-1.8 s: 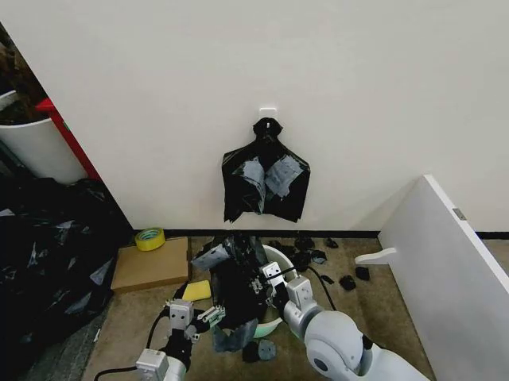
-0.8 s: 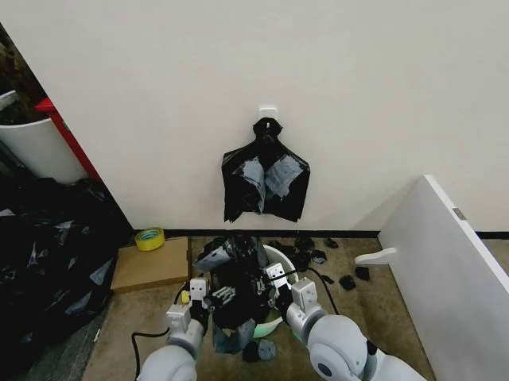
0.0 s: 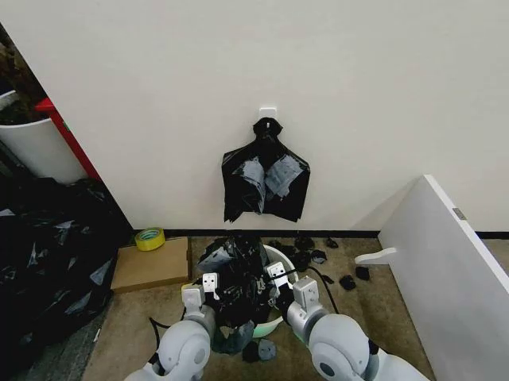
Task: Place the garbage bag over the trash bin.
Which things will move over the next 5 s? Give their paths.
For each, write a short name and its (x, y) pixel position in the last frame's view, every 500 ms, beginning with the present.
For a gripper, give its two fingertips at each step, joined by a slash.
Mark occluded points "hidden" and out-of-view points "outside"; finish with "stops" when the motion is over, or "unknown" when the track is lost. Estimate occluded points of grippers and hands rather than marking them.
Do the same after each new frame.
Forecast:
black garbage bag: (236, 290) (231, 290) (225, 289) (239, 282) (239, 281) (232, 277) (232, 277) (237, 280) (242, 283) (245, 284) (247, 284)
round trash bin with white rim: (254, 290) (254, 290) (253, 286) (247, 283) (224, 283) (225, 277) (227, 277) (231, 279) (235, 280) (238, 281) (240, 281)
robot's left gripper: (216, 284)/(240, 282) (222, 286)/(232, 284) (220, 282)/(221, 282) (211, 283)/(212, 283) (187, 286)/(188, 285) (188, 280)/(189, 279) (188, 274)/(189, 274) (195, 273)/(196, 273) (195, 272)/(196, 271) (198, 272)/(198, 271) (200, 272)/(200, 272)
robot's right gripper: (252, 271)/(252, 271) (249, 270)/(249, 270) (250, 269)/(250, 269) (285, 254)/(285, 255) (301, 259)/(301, 259) (284, 265)/(277, 270) (290, 245)/(268, 268) (280, 253)/(263, 289) (261, 278)/(235, 318) (252, 302)/(231, 332) (246, 311)/(238, 322)

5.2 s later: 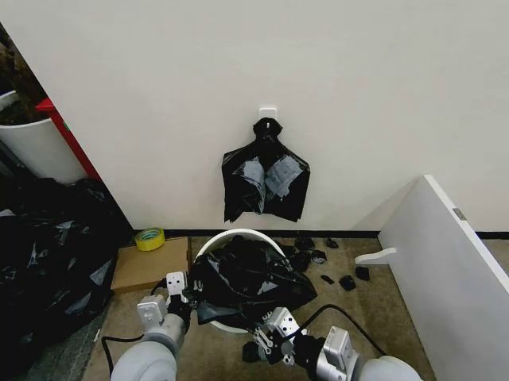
black garbage bag: (248, 283) (247, 280) (246, 277) (245, 273) (244, 275) (236, 268) (235, 264) (239, 262) (240, 265) (239, 268) (238, 271)
round trash bin with white rim: (241, 282) (240, 274) (239, 266) (238, 259) (236, 261) (227, 255) (226, 251) (233, 250) (234, 250) (235, 253) (239, 259)
robot's left gripper: (201, 272)/(201, 272) (202, 270)/(202, 270) (200, 267)/(201, 266) (200, 263)/(201, 263) (201, 274)/(201, 273) (190, 261)/(191, 261) (192, 254)/(192, 254) (195, 253)/(196, 253) stops
robot's right gripper: (242, 315)/(240, 319) (236, 322)/(236, 322) (247, 330)/(247, 330) (258, 329)/(258, 329) (267, 319)/(267, 319) (263, 309)/(254, 334) (256, 290)/(233, 330) (265, 286)/(241, 307) (260, 291)/(242, 305) (256, 283)/(239, 295) (251, 285)/(247, 287)

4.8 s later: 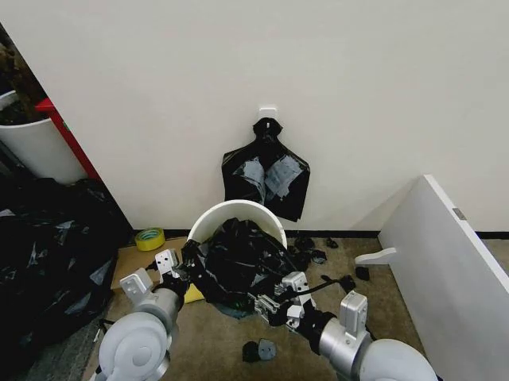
black garbage bag: (238, 269) (238, 273) (238, 278) (238, 280) (238, 281) (238, 284) (238, 290) (239, 292) (240, 293) (242, 292) (246, 289)
round trash bin with white rim: (237, 254) (242, 266) (246, 278) (246, 280) (243, 276) (241, 275) (241, 281) (242, 283) (244, 284) (247, 287) (254, 293)
robot's left gripper: (198, 254)/(198, 254) (197, 256)/(197, 256) (204, 268)/(204, 267) (206, 267)/(207, 267) (203, 266)/(203, 265) (200, 268)/(200, 268) (198, 269)/(198, 269) (198, 269)/(199, 269) (200, 269)/(201, 269) (201, 268)/(202, 268) (205, 270)/(206, 270)
robot's right gripper: (254, 281)/(244, 286) (247, 286)/(247, 287) (238, 246)/(238, 246) (261, 229)/(260, 229) (269, 247)/(255, 259) (276, 246)/(250, 283) (254, 244)/(238, 286) (236, 254)/(234, 291) (247, 260)/(248, 278) (250, 266)/(250, 266) (240, 246)/(240, 246)

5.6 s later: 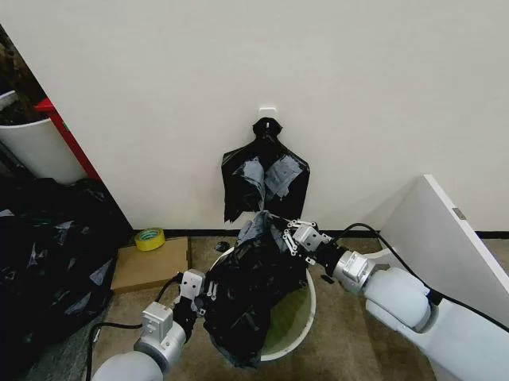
black garbage bag: (251, 286) (254, 284) (251, 284) (240, 272) (235, 267) (238, 268) (239, 270) (239, 268) (239, 258) (244, 251) (248, 256)
round trash bin with white rim: (261, 300) (262, 294) (260, 292) (248, 280) (243, 272) (246, 274) (247, 278) (247, 277) (242, 268) (238, 264) (236, 263)
robot's left gripper: (220, 267)/(220, 267) (222, 260)/(222, 260) (218, 261)/(219, 261) (202, 260)/(203, 260) (202, 260)/(202, 260) (204, 260)/(204, 260) (205, 261)/(205, 261) (204, 261)/(205, 260) (200, 254)/(200, 254) (196, 254)/(196, 254) (203, 254)/(204, 254)
robot's right gripper: (271, 218)/(271, 218) (289, 232)/(289, 233) (299, 223)/(290, 231) (320, 196)/(292, 208) (282, 267)/(251, 282) (264, 266)/(242, 273) (266, 266)/(252, 271) (262, 267)/(262, 267) (287, 256)/(287, 256) (311, 254)/(311, 254) (295, 282)/(294, 282)

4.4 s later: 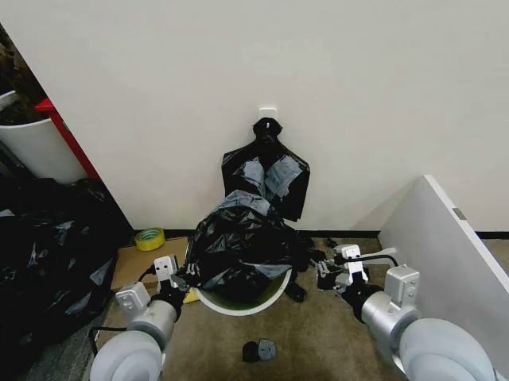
black garbage bag: (243, 249) (248, 256) (246, 256) (245, 256) (245, 257) (248, 259) (251, 260) (252, 260) (253, 267) (253, 271) (246, 267)
round trash bin with white rim: (239, 264) (237, 264) (234, 259) (231, 254) (232, 253) (237, 255) (239, 256) (240, 254) (245, 256) (245, 259) (238, 257)
robot's left gripper: (197, 255)/(198, 254) (200, 254)/(201, 253) (204, 257)/(205, 256) (196, 256)/(196, 256) (195, 258)/(196, 257) (201, 259)/(201, 259) (202, 261)/(203, 260) (201, 258)/(202, 258) (208, 265)/(209, 264) (208, 273)/(209, 273) (201, 262)/(201, 261)
robot's right gripper: (308, 252)/(308, 252) (302, 274)/(302, 274) (286, 292)/(286, 292) (300, 291)/(287, 301) (312, 282)/(281, 307) (273, 286)/(244, 324) (261, 301)/(249, 319) (263, 308)/(263, 308) (270, 312)/(270, 312) (277, 317)/(277, 317) (274, 328)/(267, 352)

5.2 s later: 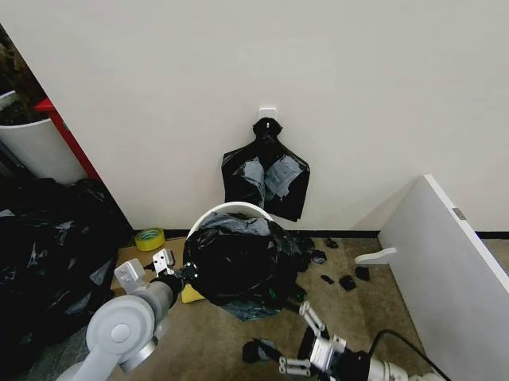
black garbage bag: (241, 264) (247, 275) (250, 278) (254, 279) (258, 280) (268, 283) (278, 287) (280, 286) (278, 283) (272, 277) (259, 259)
round trash bin with white rim: (234, 255) (243, 265) (247, 269) (251, 270) (254, 272) (265, 280) (275, 289) (279, 296) (279, 303) (276, 296) (266, 276)
robot's left gripper: (197, 262)/(198, 262) (201, 259)/(202, 259) (205, 256)/(206, 256) (208, 255)/(209, 255) (211, 255)/(212, 255) (219, 254)/(219, 254) (234, 255)/(234, 256) (239, 256)/(240, 256) (240, 258)/(240, 259) (239, 252)/(239, 253) (226, 245)/(226, 245)
robot's right gripper: (273, 304)/(258, 340) (290, 235)/(261, 271) (287, 249)/(269, 270) (282, 256)/(278, 260) (294, 239)/(294, 239) (302, 223)/(302, 223) (314, 223)/(314, 223) (317, 228)/(317, 228) (318, 219)/(318, 219) (326, 245)/(326, 245) (338, 226)/(329, 233)

